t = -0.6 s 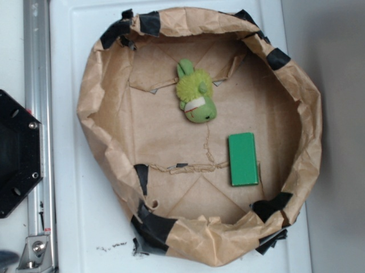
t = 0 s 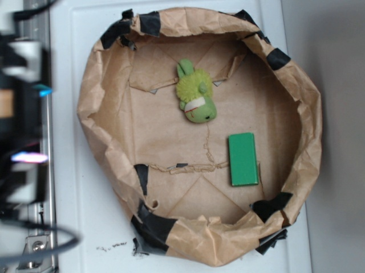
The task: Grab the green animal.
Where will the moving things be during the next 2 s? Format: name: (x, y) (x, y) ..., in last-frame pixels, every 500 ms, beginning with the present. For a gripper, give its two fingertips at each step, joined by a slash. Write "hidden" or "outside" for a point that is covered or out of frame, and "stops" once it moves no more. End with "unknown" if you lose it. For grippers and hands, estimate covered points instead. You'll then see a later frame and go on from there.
green plush animal: (195, 93) (195, 93) (197, 93) (198, 92) (194, 101)
black robot gripper: (41, 158)/(44, 91) (136, 125)/(178, 78) (176, 117)/(218, 78) (181, 108)/(210, 80) (177, 121)/(207, 90)

